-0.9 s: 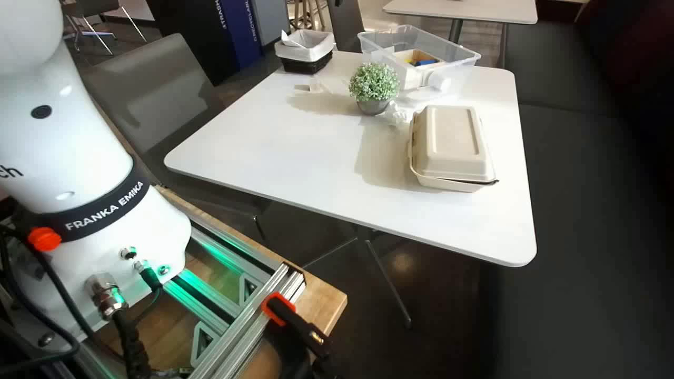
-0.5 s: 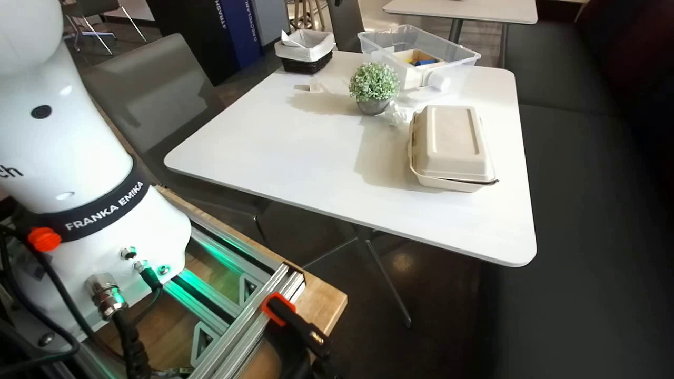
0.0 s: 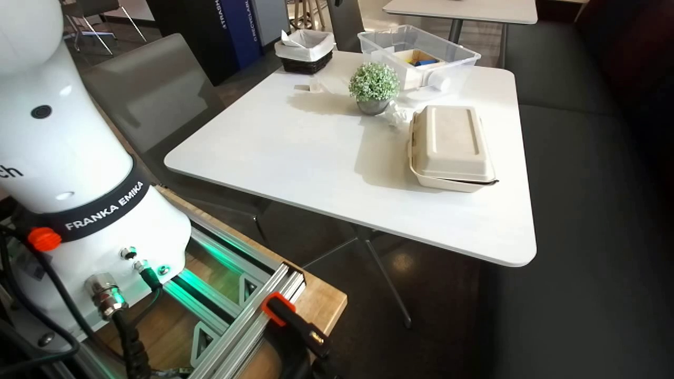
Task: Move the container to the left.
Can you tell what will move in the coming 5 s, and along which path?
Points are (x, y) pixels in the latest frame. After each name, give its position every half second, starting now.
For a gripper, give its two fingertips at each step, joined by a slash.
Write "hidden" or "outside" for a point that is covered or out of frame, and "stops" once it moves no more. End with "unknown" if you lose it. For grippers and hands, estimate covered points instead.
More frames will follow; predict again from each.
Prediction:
gripper: (337, 5)/outside (336, 5)/outside (367, 12)/outside (423, 23)/(390, 7) (426, 48)/(397, 31) (428, 48)/(399, 31) (434, 59)/(413, 48) (455, 66)/(434, 55) (446, 79)/(439, 75) (440, 82)/(438, 80) (438, 91)/(436, 90)

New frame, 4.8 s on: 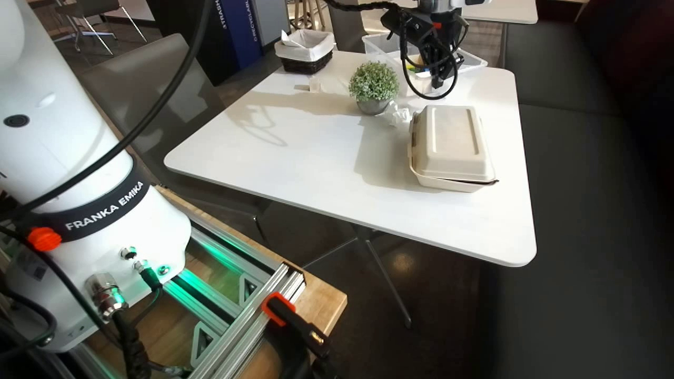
clear plastic container: (424, 67) (418, 73) (409, 78) (390, 80) (371, 82) (358, 84) (348, 86) (338, 88) stops
small potted plant: (373, 87) (362, 90) (350, 92) (329, 94) (309, 95) (295, 96) (284, 96) (273, 97) stops
crumpled white tissue: (398, 115) (390, 118) (380, 121) (364, 126) (348, 132) (342, 136) (339, 139) stops
gripper: (438, 87)/(436, 86) (428, 97)/(426, 95) (404, 102)/(402, 100) (375, 103)/(374, 102) (353, 108)/(352, 107) (340, 109)/(340, 108) (325, 111)/(325, 110) (305, 114)/(305, 113) (298, 114)/(299, 112) (312, 96)/(309, 84) (364, 30)/(346, 11)

